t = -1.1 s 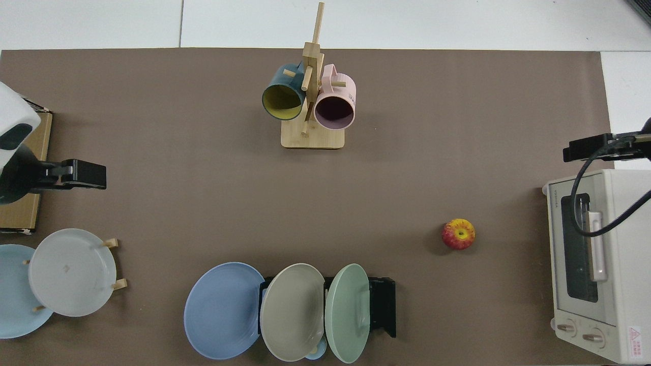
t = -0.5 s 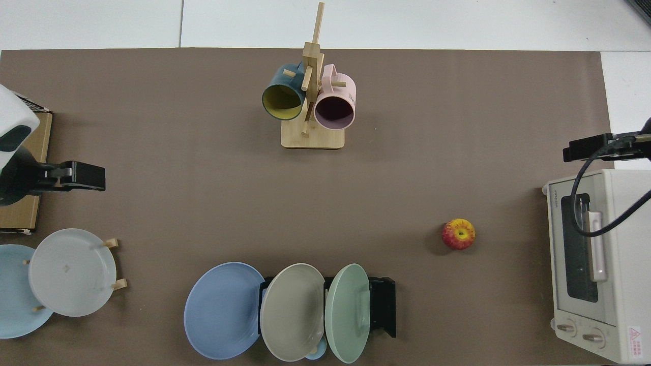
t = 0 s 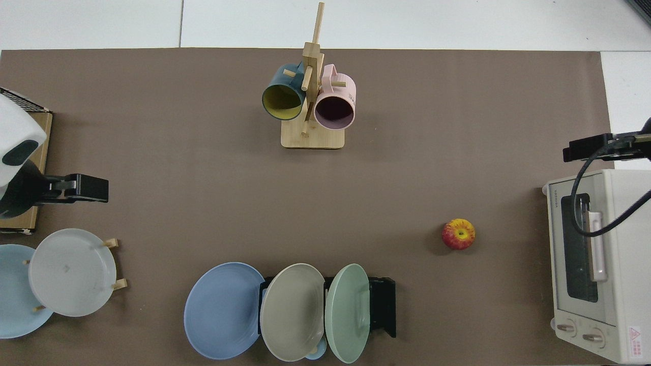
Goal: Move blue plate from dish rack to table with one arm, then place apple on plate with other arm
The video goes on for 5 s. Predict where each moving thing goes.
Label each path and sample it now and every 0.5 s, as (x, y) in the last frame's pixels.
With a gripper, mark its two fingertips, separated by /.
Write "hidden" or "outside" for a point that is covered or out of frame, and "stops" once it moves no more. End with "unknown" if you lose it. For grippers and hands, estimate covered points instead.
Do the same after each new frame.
blue plate: (224, 310) (224, 310) (224, 310) (224, 310) (226, 309) (223, 302) (235, 249) (279, 210) (326, 220) (318, 220) (312, 219)
red and yellow apple: (459, 234) (459, 234) (459, 234) (459, 234) (459, 234) (459, 234) (459, 234) (458, 233) (459, 228) (489, 207) (512, 195)
robot's left gripper: (103, 196)/(42, 200) (143, 233)/(82, 236) (207, 277)/(158, 281) (203, 298)/(159, 303) (190, 307)/(181, 307) (189, 314)/(186, 315) (159, 254)/(155, 255) (243, 216)/(241, 217) (293, 230)/(290, 230) (283, 228)/(281, 229) (280, 224)/(267, 227)
robot's right gripper: (621, 155)/(568, 156) (621, 155)/(568, 156) (621, 158)/(569, 159) (567, 170)/(517, 163) (505, 193)/(463, 186) (482, 219)/(443, 214) (480, 228)/(443, 224) (468, 235)/(435, 233) (465, 228)/(437, 227) (498, 206)/(464, 204) (523, 196)/(486, 197)

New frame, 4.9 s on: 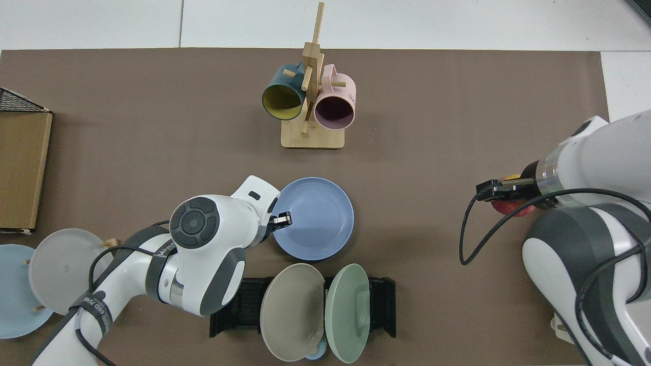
red and yellow apple: (513, 195) (503, 196) (478, 198) (408, 189) (342, 189) hidden hidden (307, 222) stops
robot's left gripper: (278, 224)/(270, 226) (278, 221)/(242, 227) (221, 199)/(174, 204) (129, 188)/(71, 191) (106, 188)/(46, 191) (106, 188)/(46, 191) (106, 189)/(46, 191) (106, 189)/(47, 191) (107, 189)/(48, 191) stops
robot's right gripper: (523, 196)/(486, 197) (520, 195)/(484, 198) (489, 197)/(454, 200) (420, 189)/(386, 189) (359, 190)/(327, 188) (319, 207)/(290, 204) (323, 222)/(296, 217) (333, 212)/(296, 204) (408, 162)/(364, 157) (528, 137)/(483, 145) (593, 151)/(542, 161)

